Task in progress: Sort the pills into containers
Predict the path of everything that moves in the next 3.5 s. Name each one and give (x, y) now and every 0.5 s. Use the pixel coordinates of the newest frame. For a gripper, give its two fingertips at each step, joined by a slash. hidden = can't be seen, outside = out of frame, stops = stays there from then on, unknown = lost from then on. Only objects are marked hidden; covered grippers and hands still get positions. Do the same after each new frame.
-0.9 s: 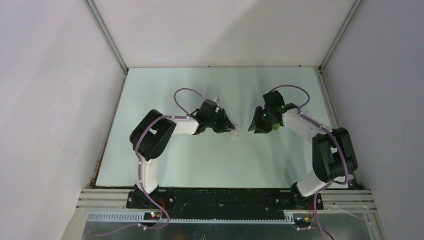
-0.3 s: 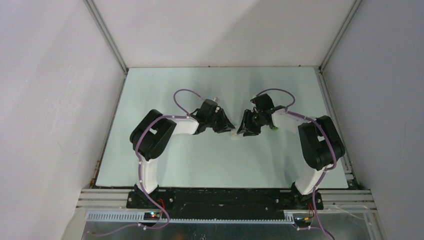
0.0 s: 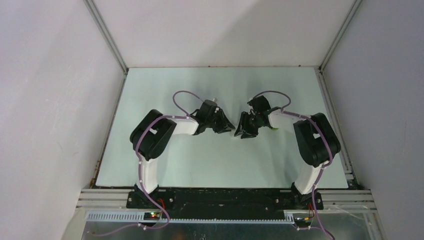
robot's left gripper: (232, 129)/(235, 128) (232, 129)/(234, 128) (232, 129)/(234, 128) (232, 129)/(234, 128) (229, 128)/(234, 126) (203, 110)/(220, 107) (156, 106)/(177, 105) (123, 124)/(145, 120)
robot's right gripper: (235, 135)/(241, 137) (234, 134)/(240, 136) (234, 134)/(239, 135) (235, 134)/(239, 135) (237, 133)/(245, 135) (263, 112)/(278, 117) (330, 109)/(353, 124) (367, 119)/(389, 139)

